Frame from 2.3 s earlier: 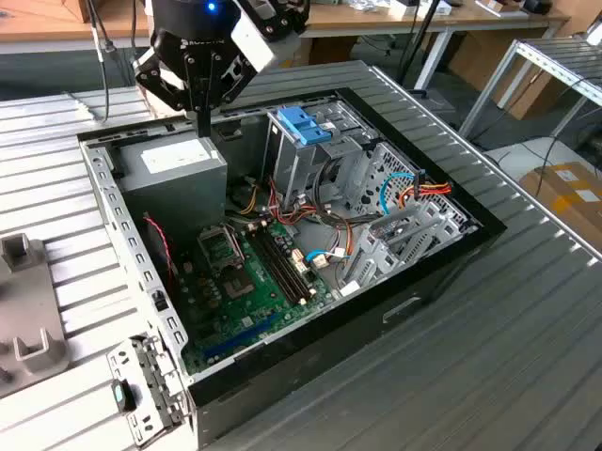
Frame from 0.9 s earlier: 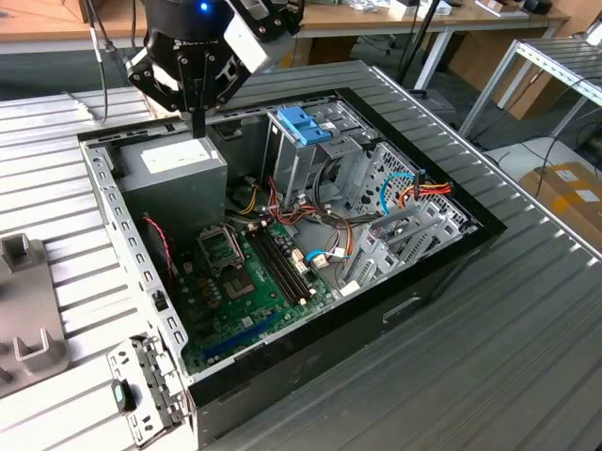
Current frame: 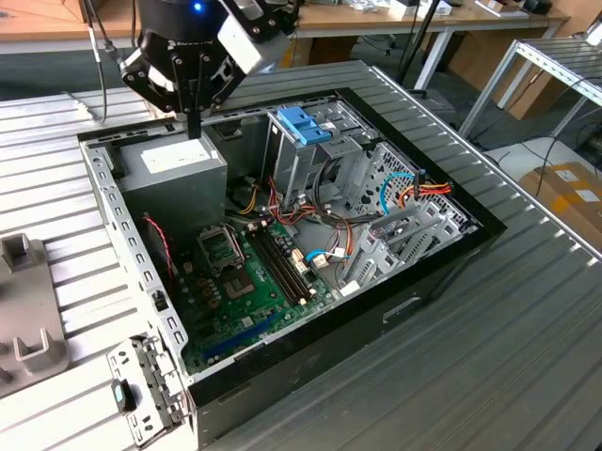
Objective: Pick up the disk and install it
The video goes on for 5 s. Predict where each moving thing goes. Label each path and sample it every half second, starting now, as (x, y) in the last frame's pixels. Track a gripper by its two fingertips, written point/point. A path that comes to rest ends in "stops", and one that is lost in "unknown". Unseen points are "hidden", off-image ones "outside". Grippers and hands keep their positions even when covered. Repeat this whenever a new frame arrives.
gripper: (194, 137)/(194, 137) (191, 138)/(191, 138) (189, 138)/(189, 138) (187, 139)/(187, 139) (184, 140)/(184, 140) (181, 140)/(181, 140) (178, 141)/(178, 141) (175, 141)/(175, 141) (172, 142)/(172, 142) (169, 143)/(169, 143) (166, 143)/(166, 143)

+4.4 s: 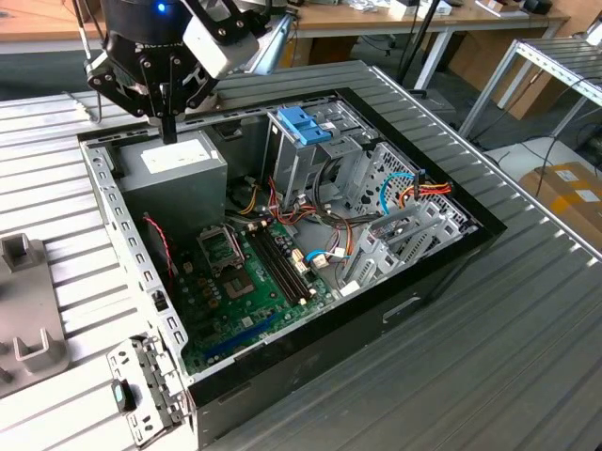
gripper: (170, 143)/(170, 143) (167, 143)/(167, 143) (163, 144)/(163, 144) (161, 144)/(161, 145) (157, 145)/(156, 145) (153, 146)/(153, 146) (150, 147)/(150, 147) (146, 148)/(146, 148) (143, 148)/(143, 148) (139, 149)/(138, 149) (134, 150)/(134, 150)

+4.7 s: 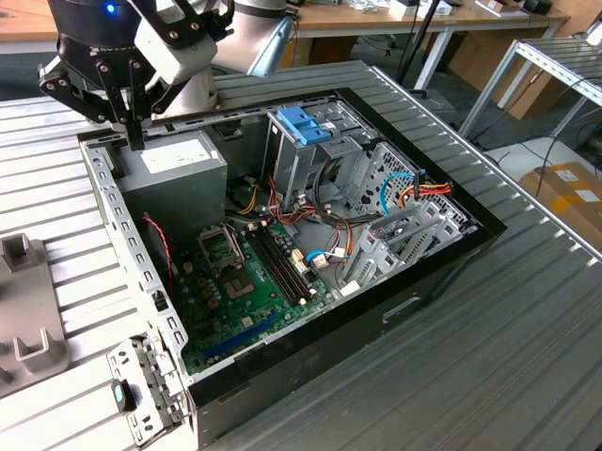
gripper: (137, 150)/(137, 150) (132, 151)/(131, 151) (128, 152)/(128, 152) (124, 152)/(124, 152) (121, 153)/(120, 153) (116, 154)/(116, 154) (110, 155)/(110, 155) (106, 156)/(106, 156) (101, 157)/(101, 157) (97, 158)/(96, 158) (89, 160)/(89, 160)

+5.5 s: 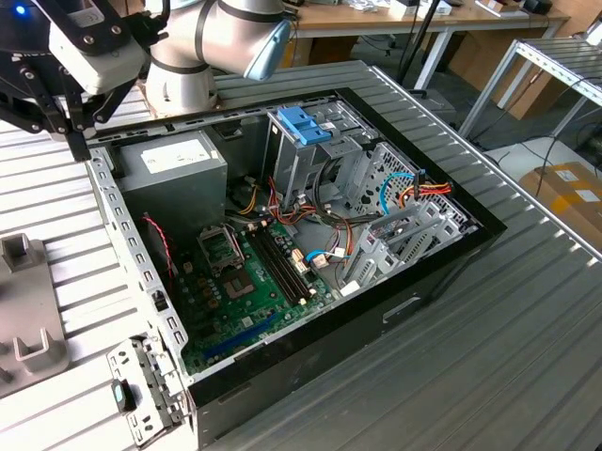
gripper: (85, 161)/(85, 161) (79, 162)/(79, 162) (73, 163)/(73, 163) (68, 164)/(68, 165) (64, 165)/(63, 165) (59, 167)/(59, 167) (53, 168)/(53, 168) (48, 169)/(47, 169) (41, 170)/(40, 170) (35, 172)/(35, 172) (30, 173)/(29, 173)

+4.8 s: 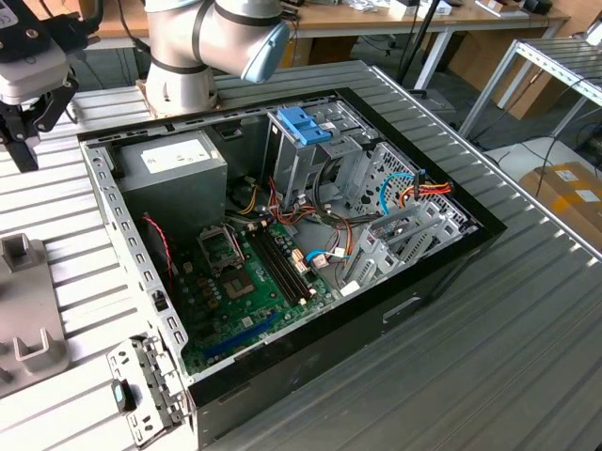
gripper: (32, 172)/(31, 172) (26, 174)/(26, 174) (19, 175)/(19, 175) (14, 176)/(13, 176) (8, 178)/(8, 178) (2, 179)/(2, 179) outside outside outside outside outside

